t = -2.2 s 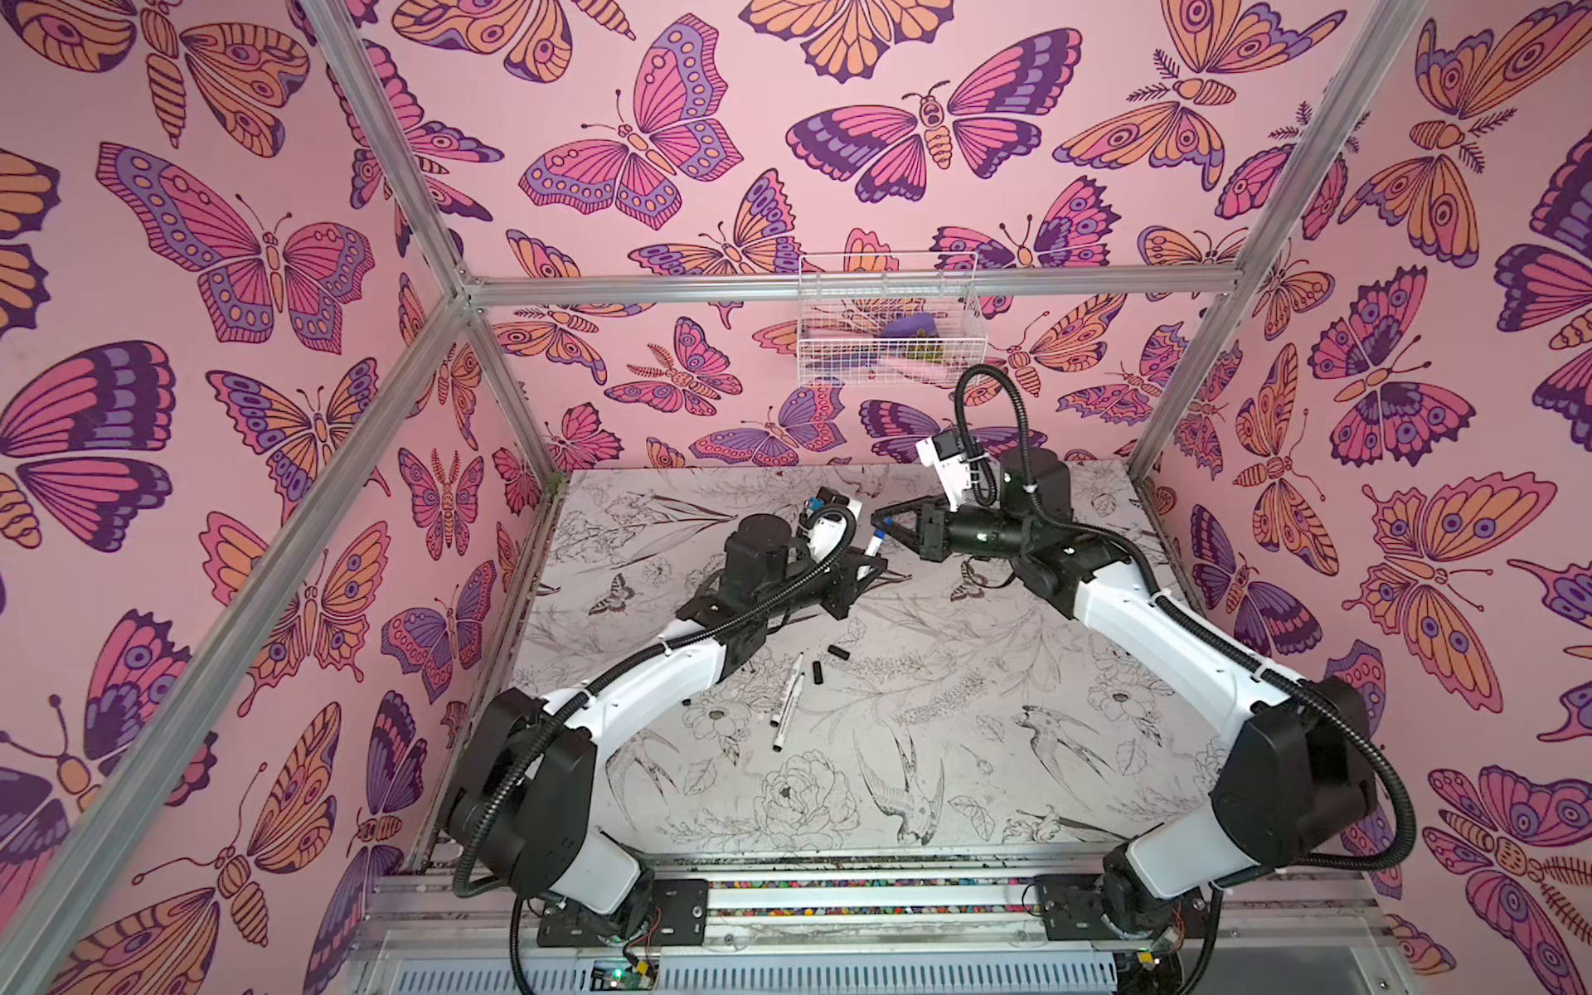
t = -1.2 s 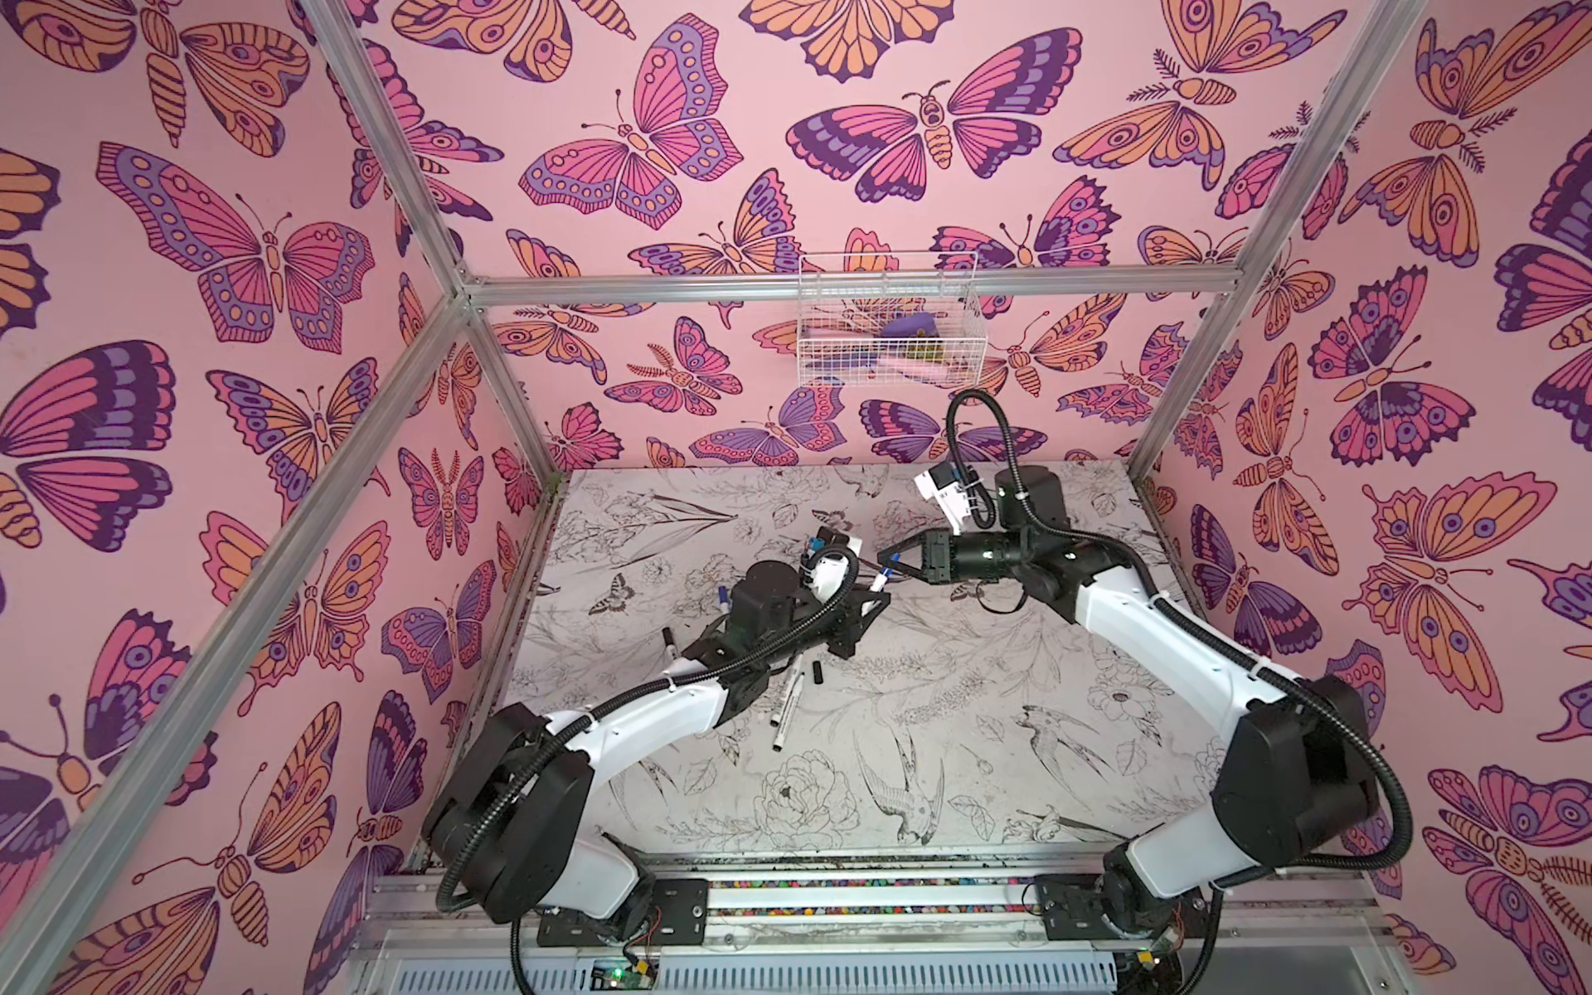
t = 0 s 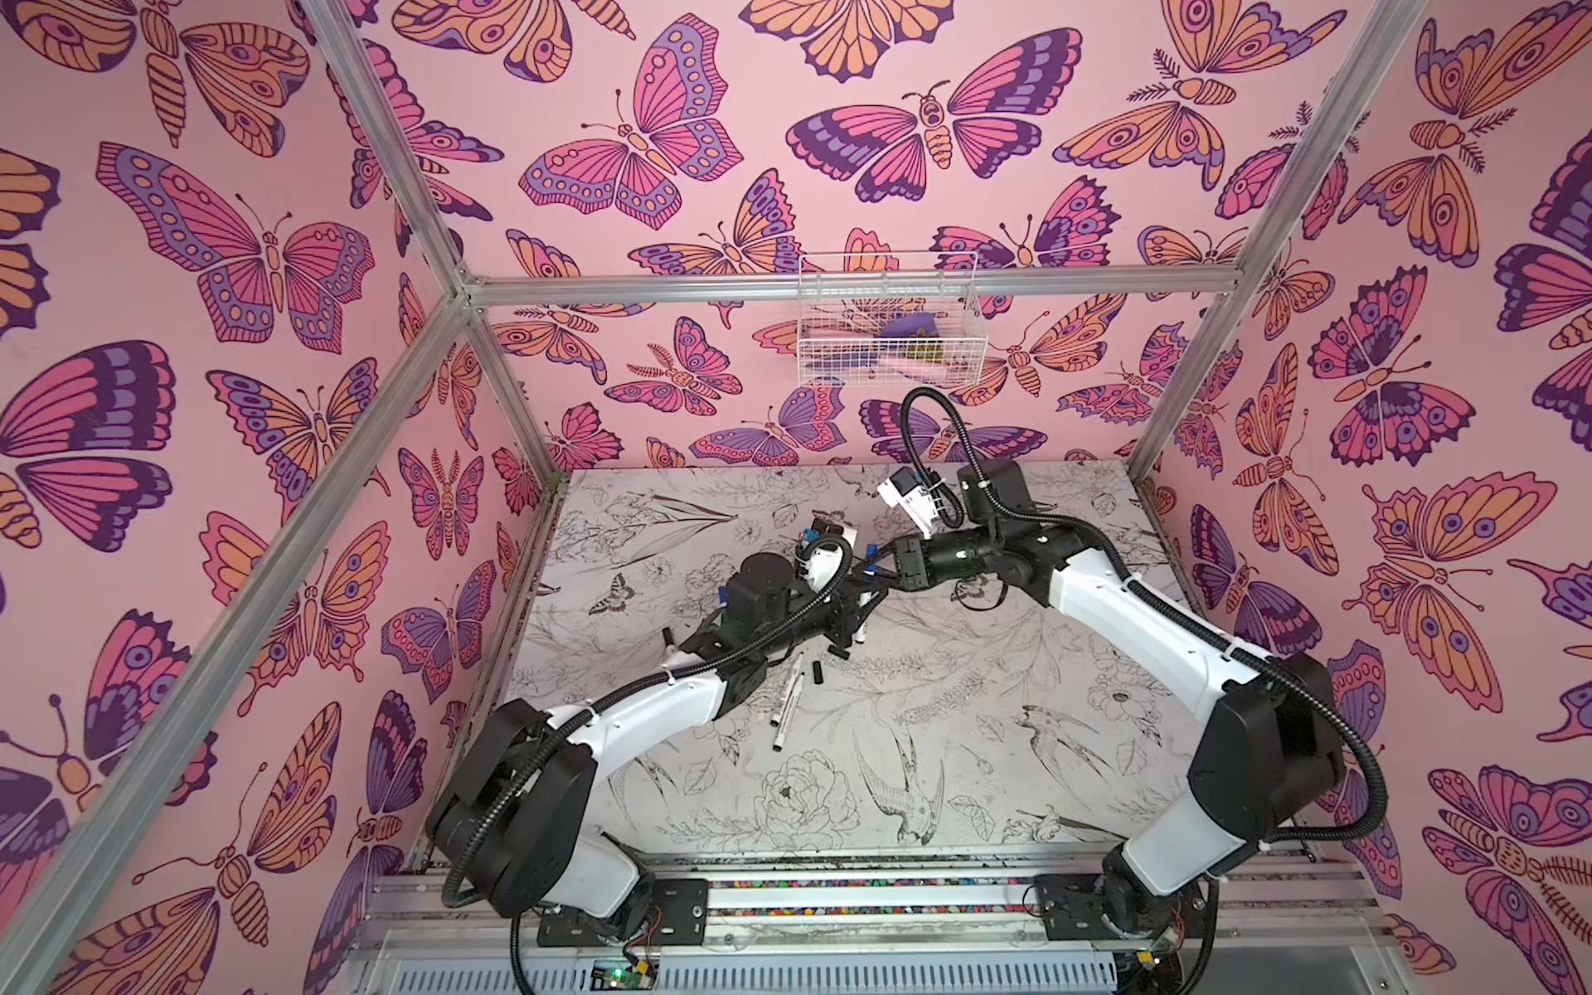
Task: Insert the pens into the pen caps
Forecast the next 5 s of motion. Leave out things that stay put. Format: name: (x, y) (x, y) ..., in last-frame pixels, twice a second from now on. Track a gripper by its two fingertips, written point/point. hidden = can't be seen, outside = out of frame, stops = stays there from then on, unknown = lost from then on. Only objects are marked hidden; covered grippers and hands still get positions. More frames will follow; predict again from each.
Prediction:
white pen for blue cap: (861, 585) (851, 597) (759, 609) (706, 679) (711, 669) hidden hidden (729, 649) stops
blue pen cap: (873, 552) (861, 565) (759, 577) hidden hidden hidden (713, 595) stops
left gripper: (856, 587)/(878, 592) (851, 587)/(876, 592) (754, 607)/(779, 609) (694, 679)/(719, 674) (696, 674)/(721, 667) (734, 679)/(757, 674) (768, 690)/(790, 688) (775, 694)/(797, 695) stops
right gripper: (858, 562)/(866, 580) (848, 560)/(856, 572) (893, 540)/(900, 550) (895, 547)/(903, 555) (895, 552)/(903, 560) stops

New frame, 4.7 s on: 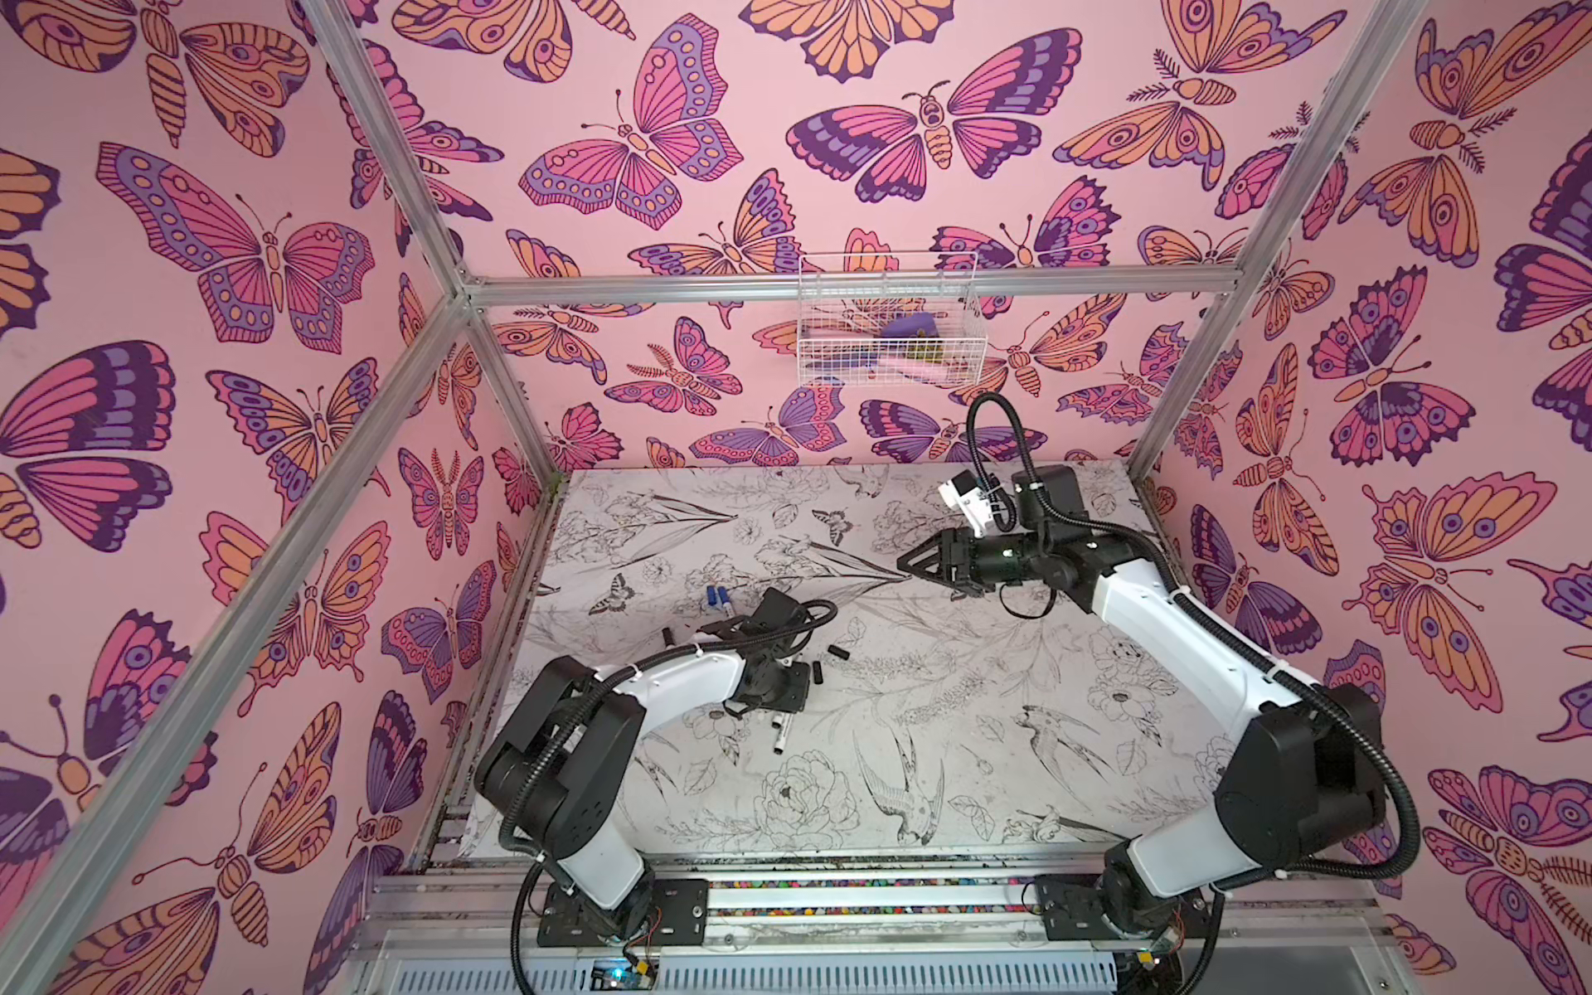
white pen for black cap: (786, 689) (786, 689) (787, 688) (788, 687) (794, 680) (823, 645) (840, 623) (839, 620) (838, 617) (808, 613) (759, 634)
white pen for black cap: (786, 714) (786, 714) (794, 716) (802, 717) (810, 719) stops
left gripper: (774, 701)/(801, 706) (774, 699)/(801, 704) (775, 699)/(799, 704) (777, 699)/(797, 704) (785, 691)/(802, 696) (815, 651)/(831, 654) (833, 625)/(849, 628) (833, 621)/(851, 625) (833, 617)/(853, 622) (800, 623)/(818, 623) (754, 639)/(774, 637)
right gripper: (895, 560)/(903, 570) (895, 560)/(903, 570) (896, 561)/(903, 571) (897, 561)/(903, 571) (891, 565)/(896, 575) (855, 577)/(861, 589) (833, 584)/(840, 597) (832, 583)/(839, 597) (831, 582)/(838, 597) (835, 598)/(841, 608) (828, 652)/(843, 657)

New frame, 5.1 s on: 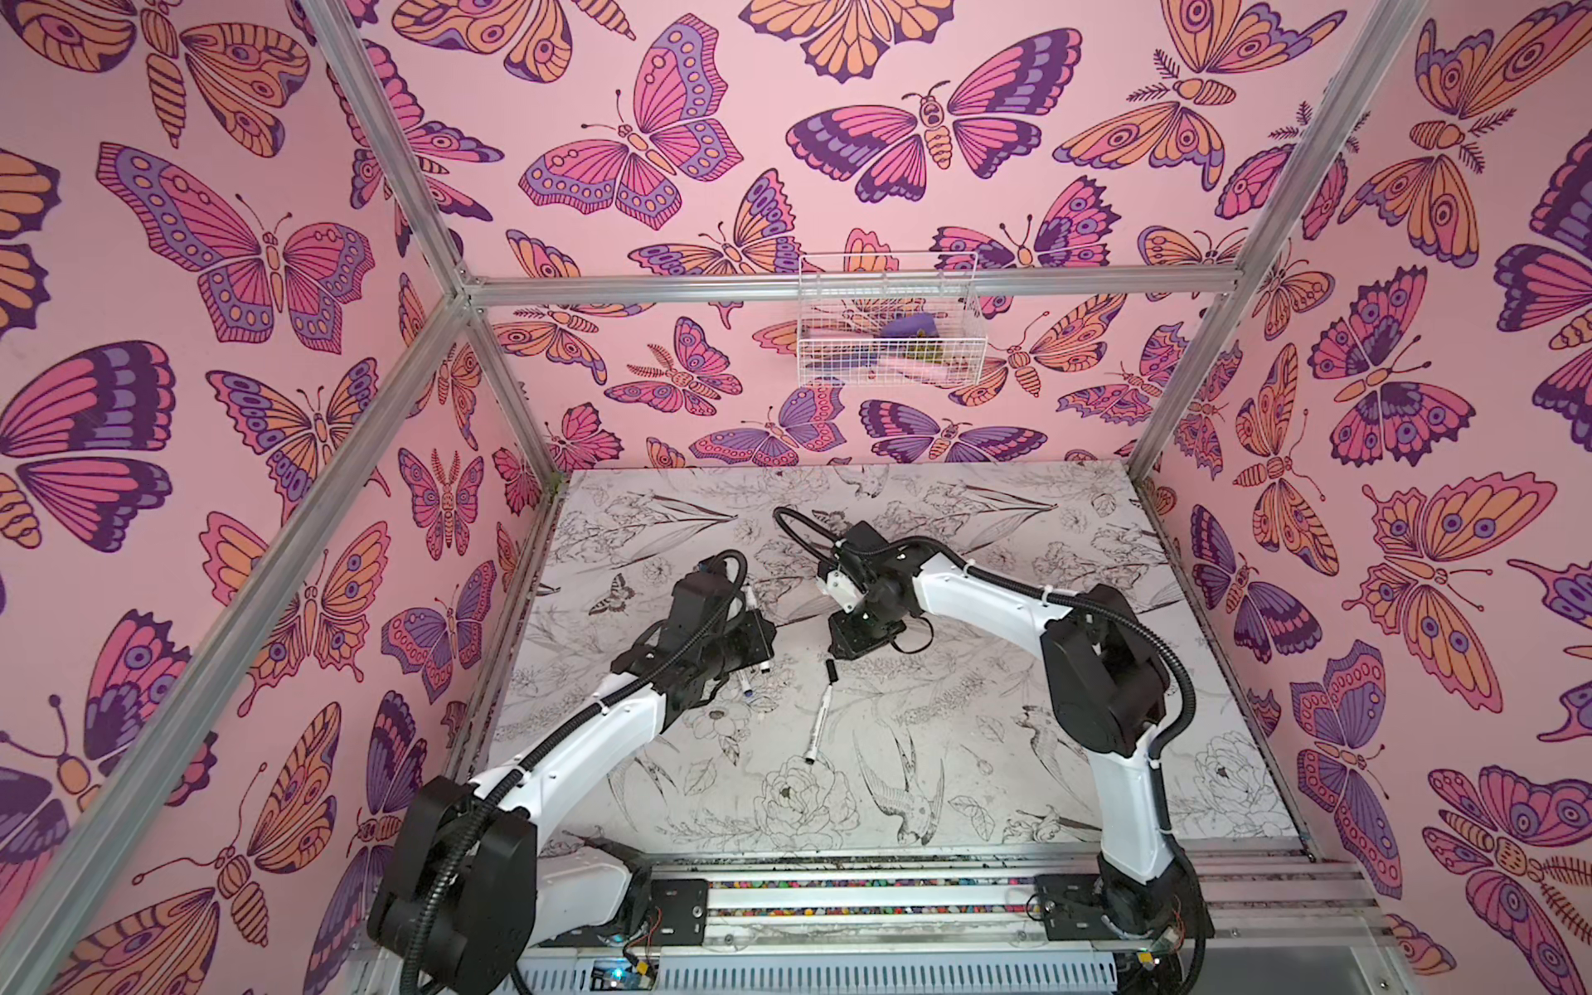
white pen for black cap: (759, 634) (759, 634) (761, 634) (771, 636) (827, 637) (849, 627) (851, 623) (853, 616) (859, 600) (863, 593) (867, 587)
black pen cap: (838, 652) hidden hidden hidden (881, 540) (865, 562) (857, 572) (858, 573) (864, 556) stops
left gripper: (754, 639)/(774, 637) (754, 639)/(774, 637) (756, 639)/(776, 637) (766, 641)/(786, 639) (820, 646)/(842, 649) (841, 639)/(862, 644) (843, 635)/(863, 640) (847, 629)/(869, 634) (854, 609)/(879, 612) (859, 600)/(882, 604) (862, 593)/(884, 598)
right gripper: (828, 649)/(843, 657) (832, 653)/(845, 661) (829, 652)/(842, 660) (824, 648)/(837, 655) (865, 557)/(872, 567) (860, 555)/(865, 567) (852, 566)/(857, 577) (853, 568)/(858, 578) (859, 551)/(864, 563) stops

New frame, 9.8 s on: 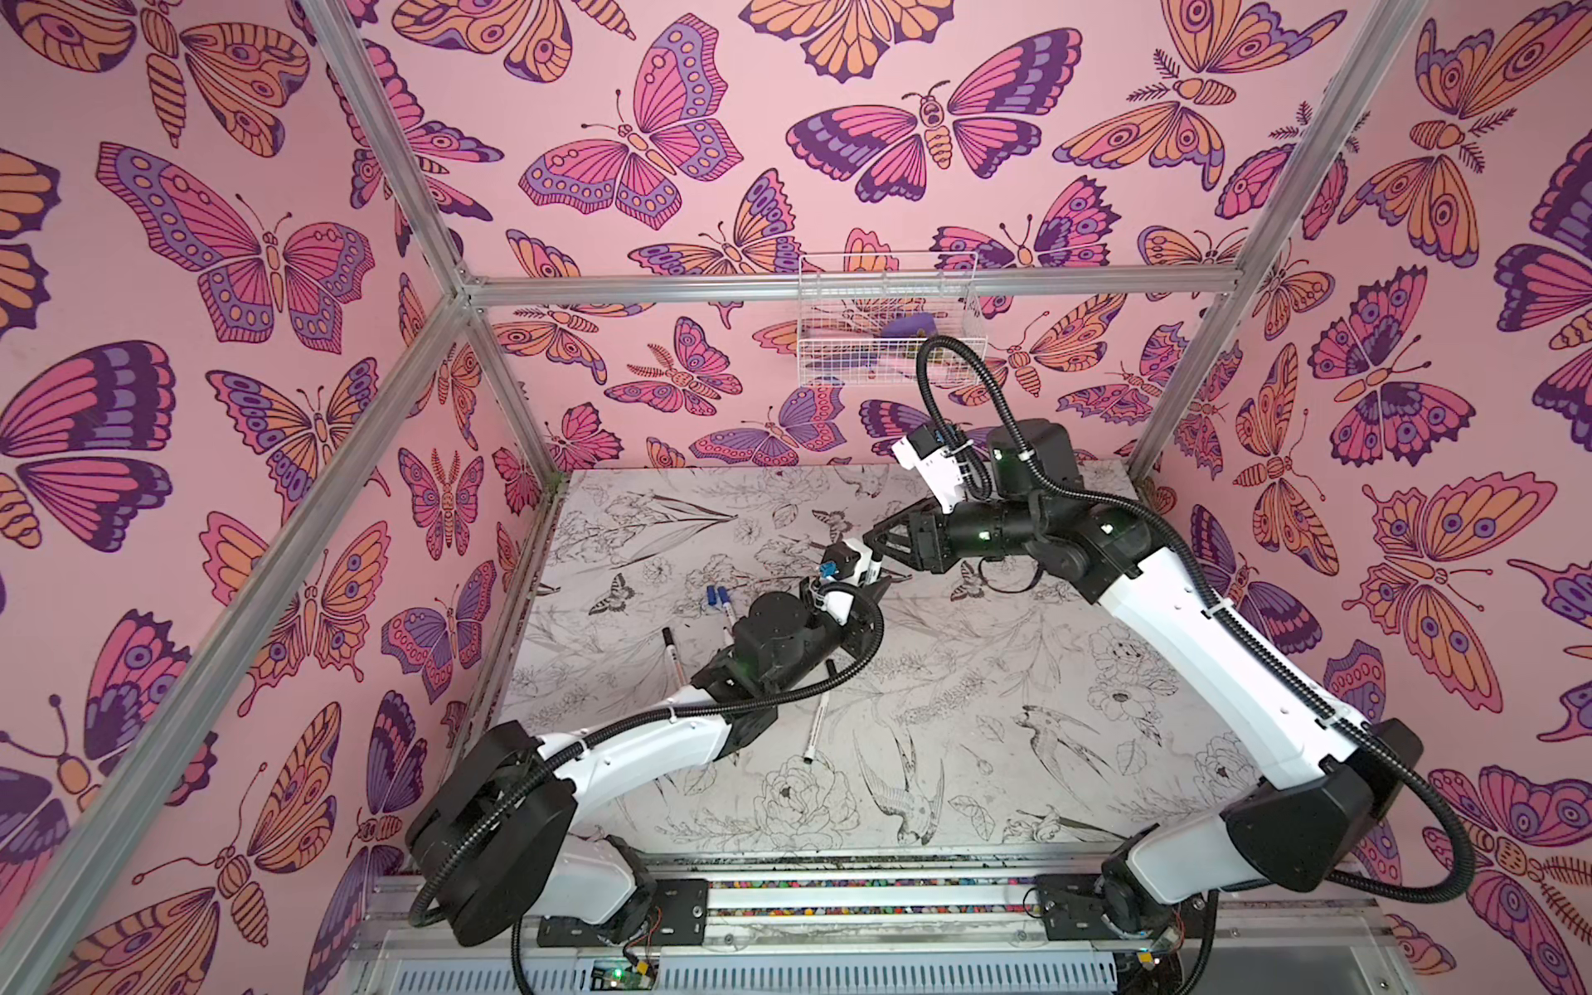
white pen for black cap: (868, 582) (871, 582) (864, 566) (866, 553) (876, 542) (875, 536) (869, 534) (846, 536) (796, 545) hidden hidden
black pen cap: (878, 550) (878, 550) (869, 534) (872, 521) (883, 510) (884, 504) (878, 502) (850, 506) (793, 513) hidden hidden
left gripper: (863, 582)/(886, 587) (866, 582)/(888, 587) (859, 570)/(881, 575) (861, 557)/(884, 562) (871, 545)/(894, 550) (871, 540)/(894, 545) (865, 538)/(888, 543) (841, 538)/(863, 541) (791, 546)/(813, 544) (674, 644)/(696, 644) (647, 701)/(672, 692)
right gripper: (863, 535)/(873, 552) (866, 537)/(876, 552) (860, 521)/(868, 536) (866, 509)/(873, 524) (878, 499)/(886, 514) (879, 495)/(886, 510) (872, 496)/(879, 511) (870, 510)/(877, 524) (881, 541)/(888, 554) stops

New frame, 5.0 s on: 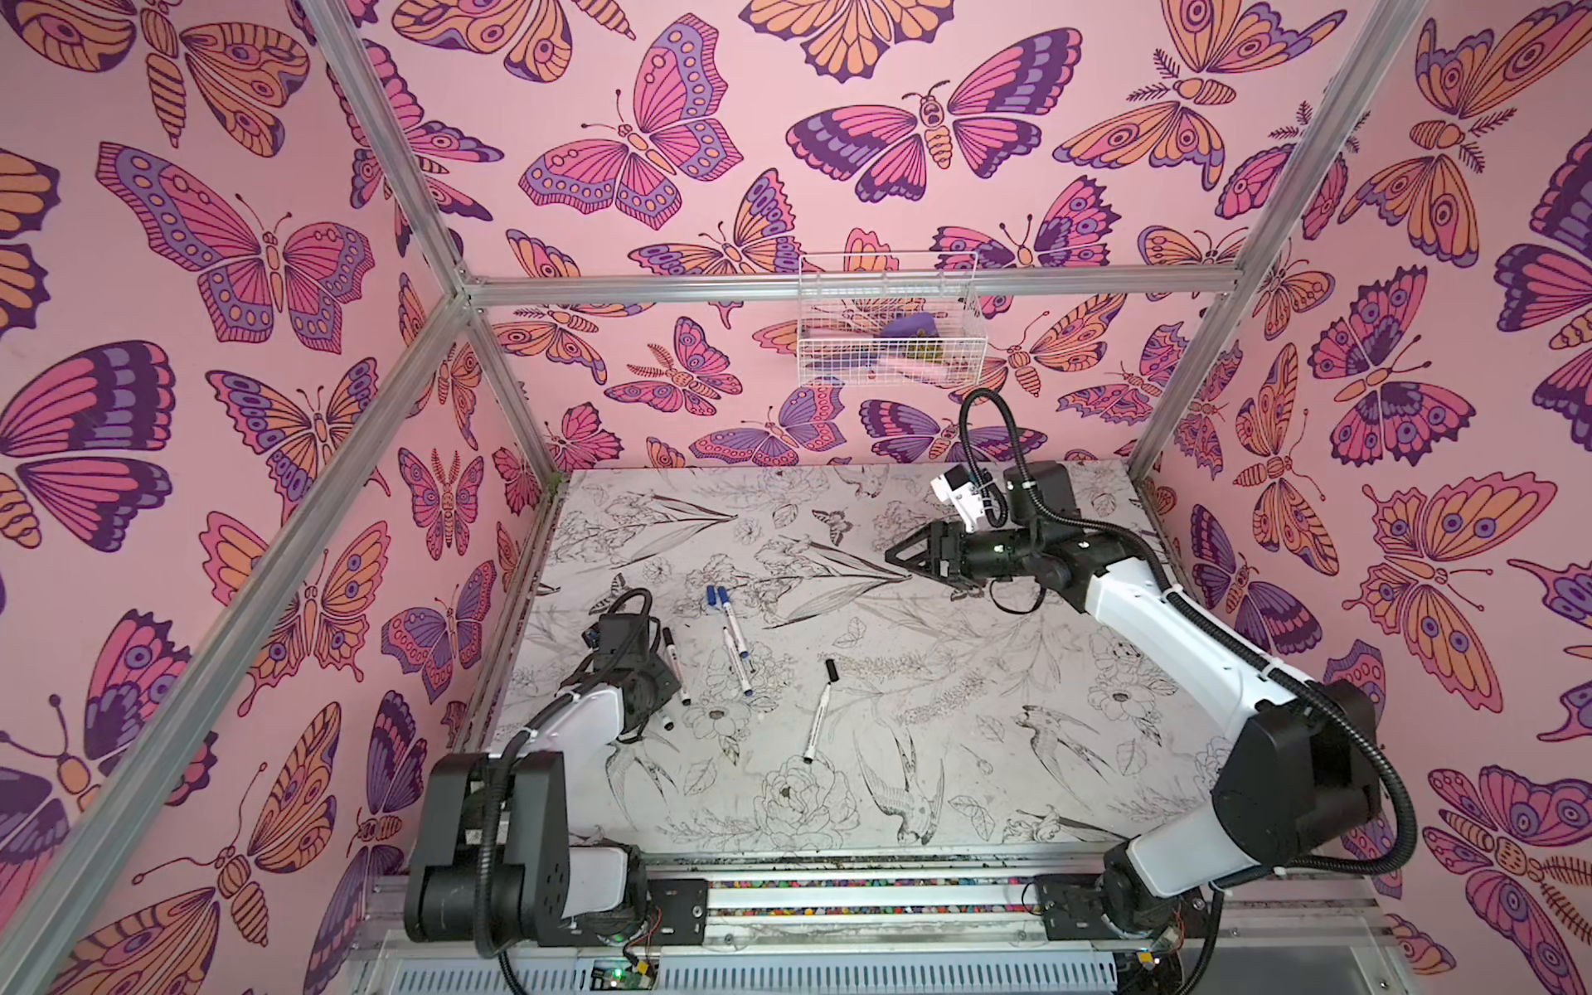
white pen for black cap: (818, 721) (818, 721) (818, 721) (814, 721) (800, 706) (828, 653) (855, 622) (858, 617) (842, 614) (801, 617) (758, 622)
left gripper: (647, 701)/(672, 692) (649, 694)/(674, 682) (736, 705)/(766, 702) (794, 727)/(817, 732) (792, 718)/(810, 721) (820, 657)/(838, 659) (847, 619)/(866, 622) (852, 615)/(873, 617) (836, 615)/(858, 615) (794, 624)/(814, 621) (753, 635)/(773, 632)
right gripper: (886, 552)/(891, 562) (881, 567)/(888, 577) (877, 581)/(882, 590) (882, 581)/(887, 591) (883, 585)/(888, 595) (862, 584)/(867, 594) (848, 581)/(853, 592) (848, 581)/(854, 594) (847, 580)/(855, 593) (841, 598)/(850, 606) (828, 651)/(842, 655)

